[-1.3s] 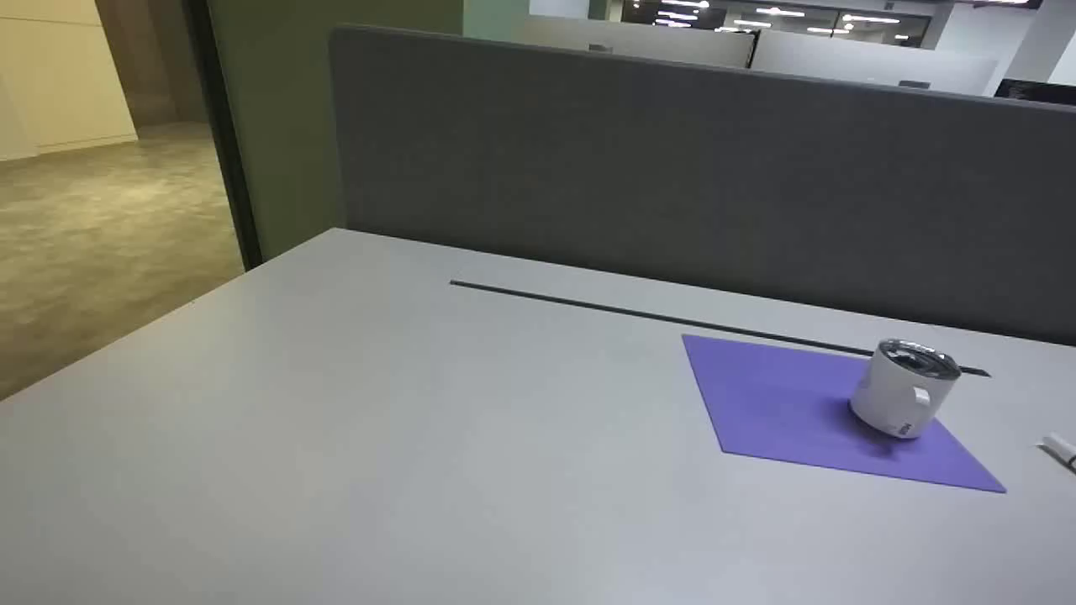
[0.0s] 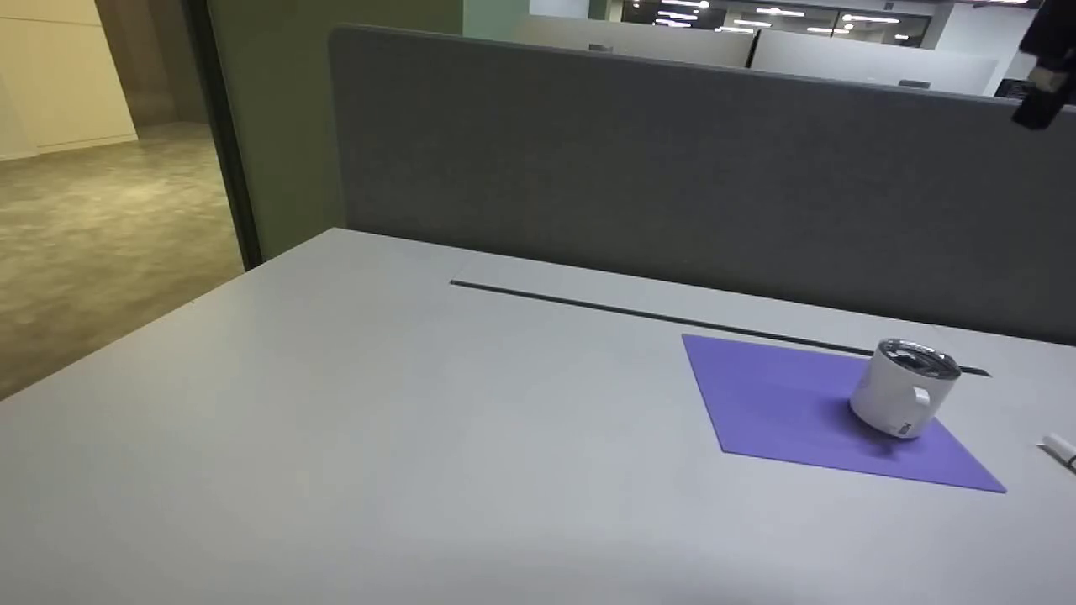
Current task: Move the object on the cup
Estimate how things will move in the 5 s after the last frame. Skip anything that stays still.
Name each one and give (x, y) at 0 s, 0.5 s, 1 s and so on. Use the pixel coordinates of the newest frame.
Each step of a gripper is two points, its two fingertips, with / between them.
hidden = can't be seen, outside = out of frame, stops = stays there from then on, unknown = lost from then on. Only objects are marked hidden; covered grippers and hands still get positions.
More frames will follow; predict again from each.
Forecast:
black robot gripper: (1029, 124)/(1074, 134) (991, 193)/(1015, 197) (972, 238)/(981, 240) (969, 258)/(978, 260) (947, 296)/(955, 297) (925, 334)/(933, 335) (912, 357)/(920, 359) (912, 360)/(921, 361) (920, 351)/(934, 353) (945, 311)/(981, 317) (970, 272)/(1027, 280)

